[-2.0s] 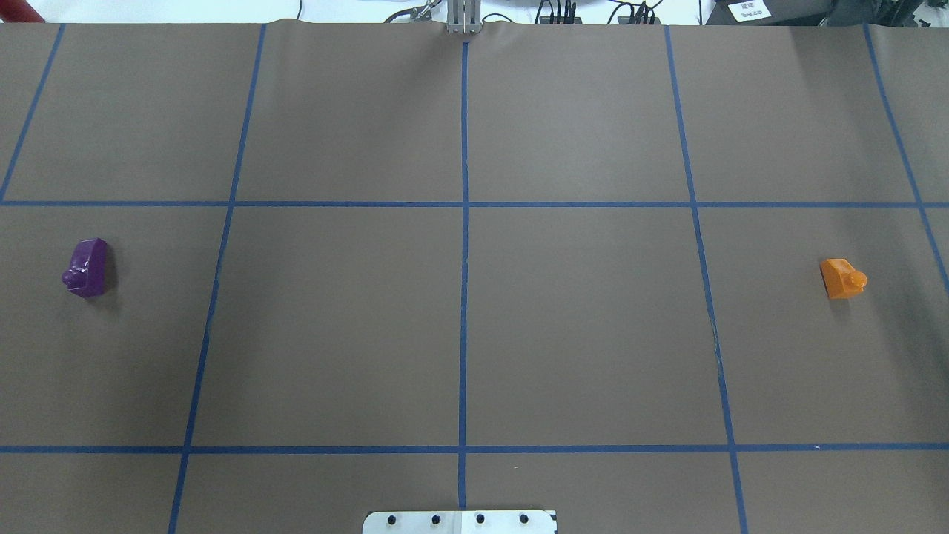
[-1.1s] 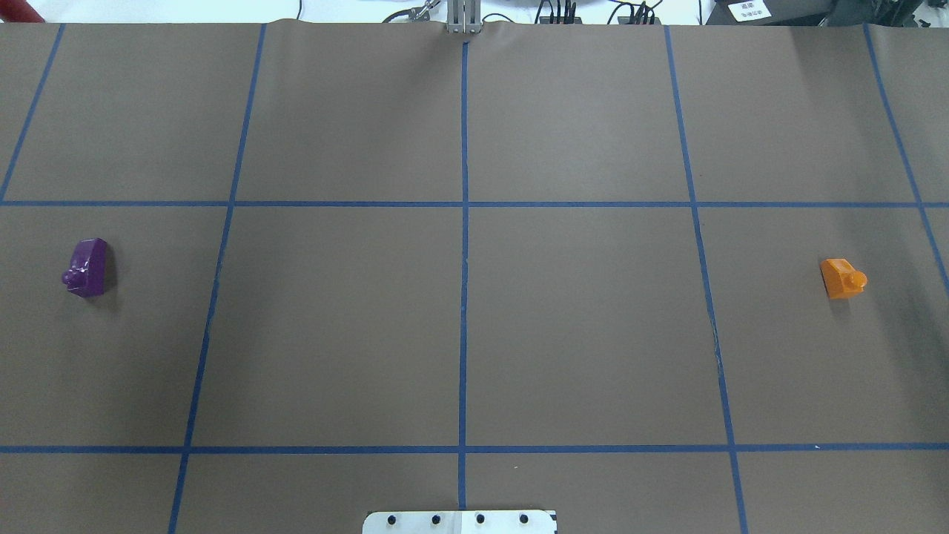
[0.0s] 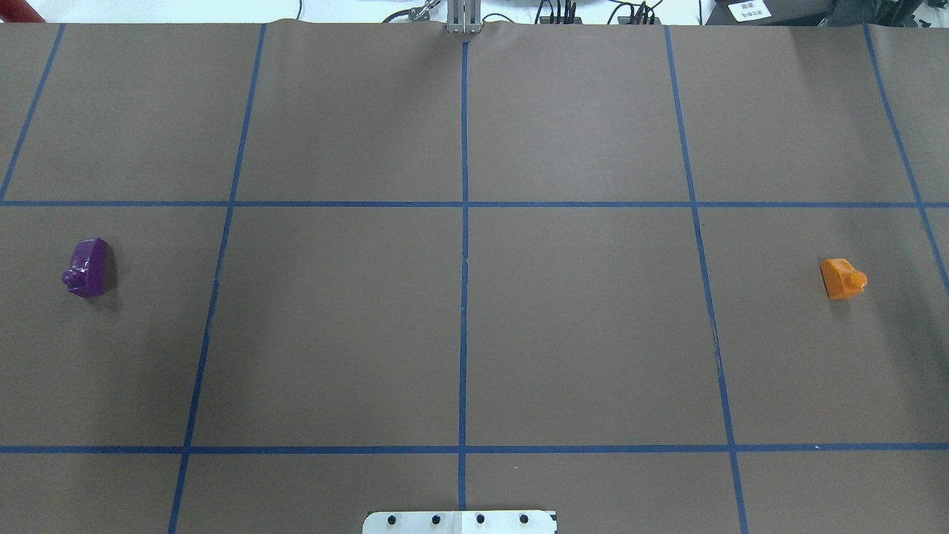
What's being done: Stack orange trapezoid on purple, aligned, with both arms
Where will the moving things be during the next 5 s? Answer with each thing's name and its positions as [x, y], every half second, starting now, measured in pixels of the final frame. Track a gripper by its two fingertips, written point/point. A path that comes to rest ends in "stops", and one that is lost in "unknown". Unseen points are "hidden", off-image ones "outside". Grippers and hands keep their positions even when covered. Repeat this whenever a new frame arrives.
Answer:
purple trapezoid block: [86, 268] [86, 268] [86, 268] [86, 268] [86, 268] [86, 268] [86, 268] [132, 247] [256, 236] [381, 252] [468, 274]
robot's left gripper: outside outside outside/[58, 249] [26, 262]/[85, 260] [50, 262]/[106, 260] [57, 266]/[113, 263] [63, 271]/[112, 269] [101, 261]/[121, 260] [245, 234]/[264, 228] [396, 255]/[417, 252] [461, 276]/[482, 274]
robot's right gripper: outside outside outside outside outside outside outside [945, 203]/outside [926, 203]/outside [918, 200]/outside [914, 204]/outside

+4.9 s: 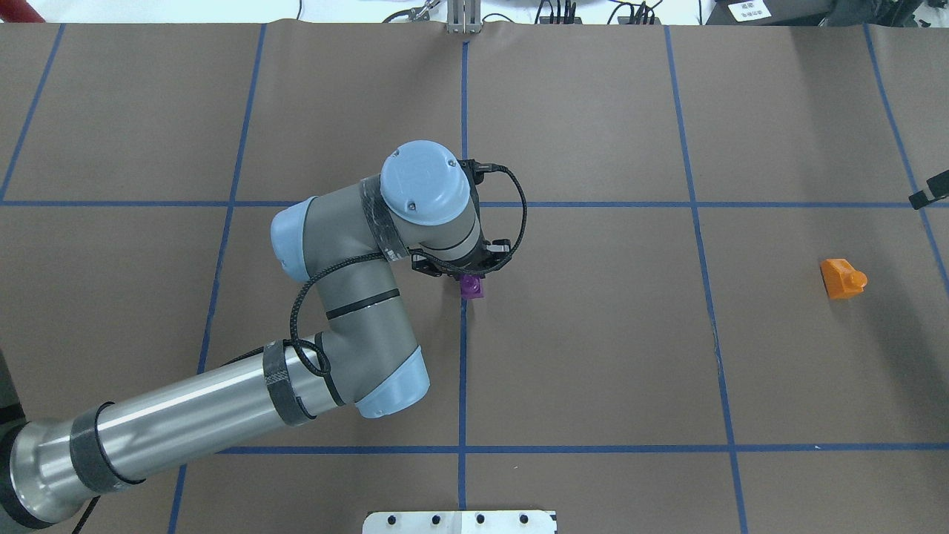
orange trapezoid block: [842, 279] [842, 279] [842, 279] [842, 279] [842, 279] [842, 279] [842, 279] [842, 279] [840, 276] [798, 268] [651, 254]
robot's left gripper: [461, 274]/[481, 272] [452, 282]/[473, 280] [451, 283]/[476, 282] [445, 274]/[500, 271] [449, 263]/[505, 259] [448, 259]/[505, 254] [450, 259]/[507, 252] [449, 258]/[506, 251] [448, 258]/[505, 251] [450, 252]/[507, 245] [417, 231]/[476, 227]
robot's right gripper: [914, 203]/outside [910, 207]/outside [908, 207]/outside [899, 208]/[943, 202] [827, 213]/[879, 212] [798, 246]/[851, 242] [811, 266]/[864, 262] [822, 277]/[870, 273] [827, 278]/[855, 276] [806, 260]/[826, 259] [666, 220]/[686, 220]

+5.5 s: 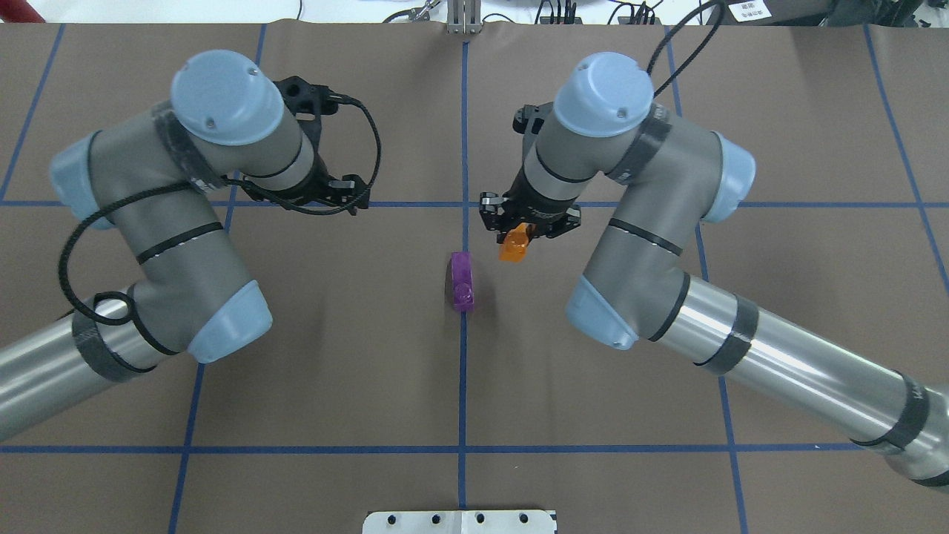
orange trapezoid block: [515, 240] [477, 249] [461, 264] [465, 267] [466, 274] [467, 280] [466, 281] [466, 284] stops
robot's left gripper: [317, 207]/[376, 211] [234, 199]/[293, 208] stops
robot's right gripper: [515, 239]/[536, 241] [456, 251]/[477, 254] [451, 263]/[472, 265] [457, 265]/[478, 266] [459, 272]/[480, 271] [455, 282]/[476, 280] [453, 283]/[474, 281] [453, 282]/[474, 280] [453, 286]/[474, 283] [455, 290]/[476, 288] [457, 293]/[477, 291]

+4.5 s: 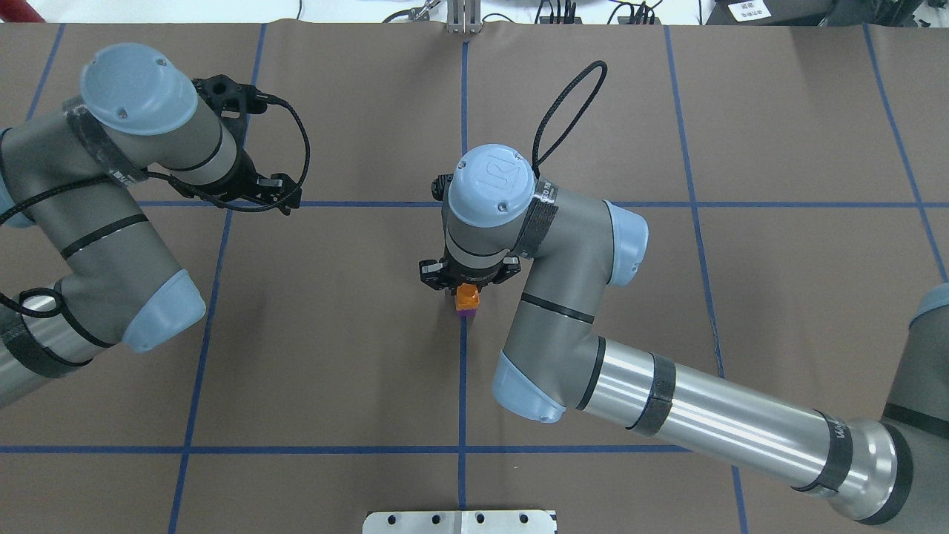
robot's left gripper: [227, 202]/[287, 209] [228, 203]/[288, 210] [229, 205]/[289, 211] [209, 209]/[270, 216] [110, 209]/[171, 220] outside/[18, 196] outside outside outside stops
robot's right gripper: [455, 291]/[476, 288] [457, 293]/[477, 291] [444, 289]/[484, 284] [470, 269]/[529, 265] [652, 240]/[710, 230] [859, 220]/[916, 203] outside outside outside outside outside

